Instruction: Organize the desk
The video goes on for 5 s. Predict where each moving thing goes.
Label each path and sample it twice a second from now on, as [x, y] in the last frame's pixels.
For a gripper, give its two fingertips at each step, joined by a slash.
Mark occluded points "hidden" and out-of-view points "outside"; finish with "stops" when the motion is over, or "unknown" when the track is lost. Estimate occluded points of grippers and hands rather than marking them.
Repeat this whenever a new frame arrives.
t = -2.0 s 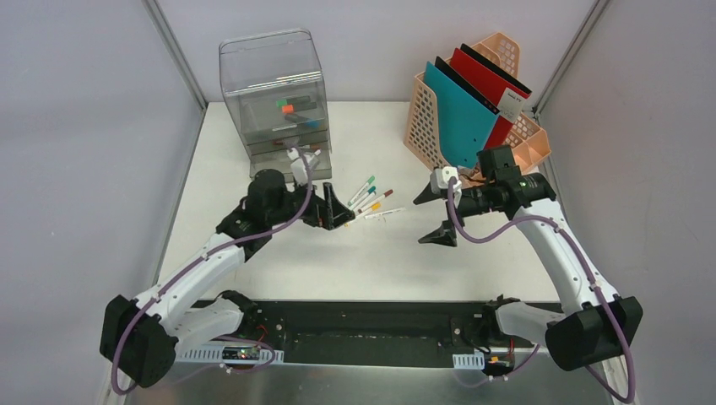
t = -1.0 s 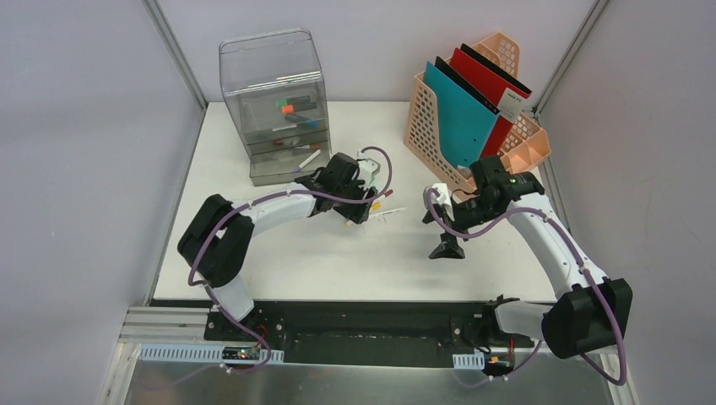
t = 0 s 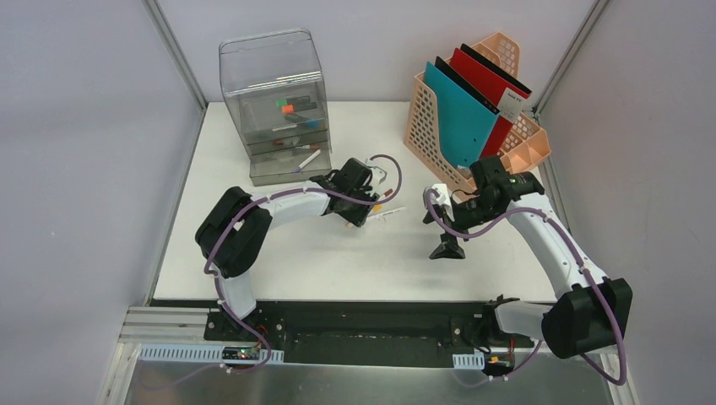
yellow-capped marker: [361, 215] [361, 215] [361, 215] hidden hidden hidden [363, 225] [372, 217] [384, 209] [392, 209] [392, 215]
robot's left gripper: [355, 216]/[364, 222] [353, 220]/[360, 225] [355, 223]/[361, 228] [357, 224]/[362, 227] [355, 226]/[361, 231] [359, 228]/[359, 228] [358, 239]/[358, 239] [368, 233]/[368, 233] [381, 226]/[381, 226] [390, 226]/[390, 226] [388, 227]/[393, 229]
robot's right gripper: [430, 256]/[424, 224] [430, 257]/[424, 224] [430, 257]/[424, 224] [430, 257]/[424, 225] [430, 258]/[424, 227] [430, 259]/[423, 227] [422, 254]/[417, 226] [404, 239]/[403, 221] [390, 216]/[395, 208] [386, 214]/[389, 210] [385, 217]/[386, 216]

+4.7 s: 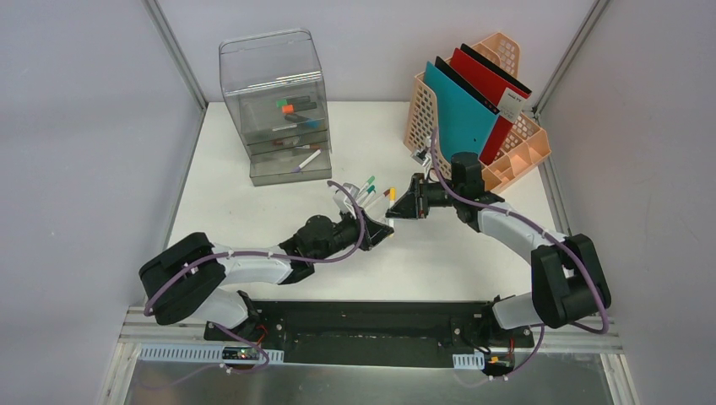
yellow-capped marker: [392, 210] [392, 219] [393, 227] [394, 235] [396, 240] [395, 239] [386, 232] [352, 214] [320, 198] [300, 180] [290, 164]
robot's left gripper: [391, 227]/[391, 227] [374, 222]/[389, 231] [363, 216]/[382, 235] [375, 217]/[390, 232] [387, 215]/[393, 220] [397, 219]/[397, 219] [387, 213]/[388, 214] [352, 194]/[353, 194] [307, 178]/[308, 178] [279, 169]/[279, 168] [278, 164]/[278, 163]
robot's right gripper: [385, 215]/[386, 213] [386, 223]/[386, 222] [390, 237]/[390, 236] [390, 243]/[389, 241] [390, 245]/[390, 244] [391, 244]/[391, 243] [392, 251]/[388, 240] stops

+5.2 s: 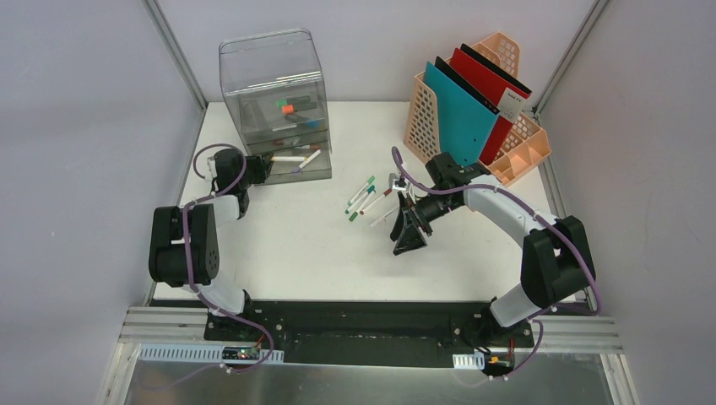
yellow-capped marker: [286, 159] [296, 154] [303, 150] stops
robot's left gripper: [272, 155]/[272, 154] [272, 162]/[271, 149] [274, 165]/[274, 152] [292, 175]/[296, 165] [335, 192]/[343, 192] [365, 208]/[381, 215] [376, 212]/[388, 219] [378, 216]/[386, 221] [381, 217]/[382, 218] [378, 223]/[378, 223] [375, 221]/[375, 221]

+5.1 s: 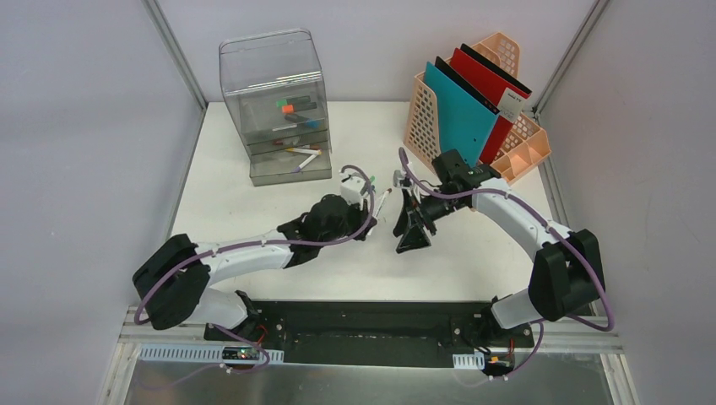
all-white marker: [377, 213] [377, 211] [382, 208] [386, 209] [388, 212] [388, 222] [389, 231] [390, 238] [387, 239] [375, 229] [347, 211]
robot's left gripper: [375, 220]/[375, 220] [375, 219]/[375, 219] [383, 216]/[383, 216] [387, 218]/[387, 218] [388, 219]/[389, 220] [379, 221]/[393, 230] [371, 217]/[386, 231] [375, 216]/[385, 225] [387, 218]/[388, 218] [382, 212]/[382, 213] [335, 190]/[336, 190]
robot's right gripper: [397, 250]/[394, 235] [388, 217]/[394, 210] [384, 204]/[390, 201] [383, 205]/[386, 203] [383, 207]/[384, 206] [383, 217]/[383, 216] [384, 232]/[384, 231] [384, 240]/[383, 238] [384, 239]/[384, 237] [384, 242]/[383, 234] [388, 244]/[388, 233]

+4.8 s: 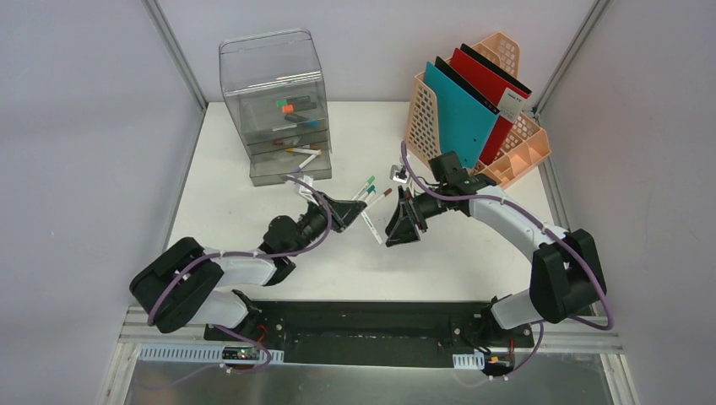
all-white marker: [369, 224] [324, 199] [286, 183] [281, 161] stops
robot's left gripper: [363, 202]/[363, 202] [299, 180]/[300, 179] [262, 175]/[263, 174] [262, 158]/[262, 157] [265, 155]/[265, 154] [267, 164]/[264, 148] [269, 170]/[268, 151] [282, 181]/[284, 162] [296, 192]/[302, 177] [317, 200]/[322, 187] [342, 190]/[356, 181]

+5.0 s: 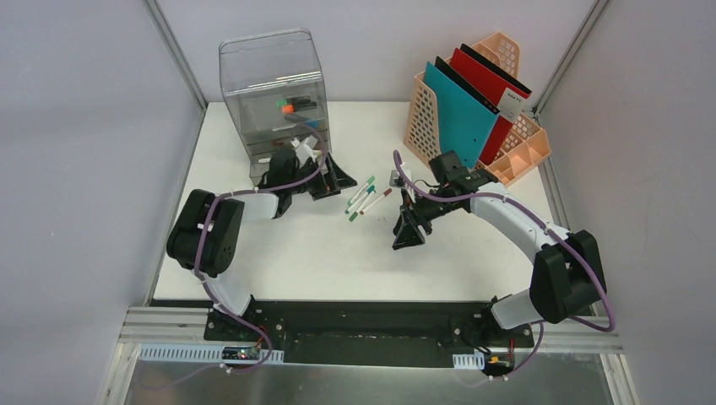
light-green-capped marker: [361, 190] [361, 190] [361, 190] [361, 190] [361, 190] [360, 189] [357, 190] [346, 193] [331, 184] [316, 186] [307, 186]
robot's left gripper: [342, 189]/[356, 181] [349, 186]/[361, 187] [355, 185]/[361, 187] [355, 188]/[359, 189] [356, 190]/[361, 192] [357, 191]/[361, 193] [358, 192]/[358, 192] [346, 197]/[346, 197] [331, 187]/[331, 187] [317, 193]/[317, 193] [308, 191]/[308, 191]

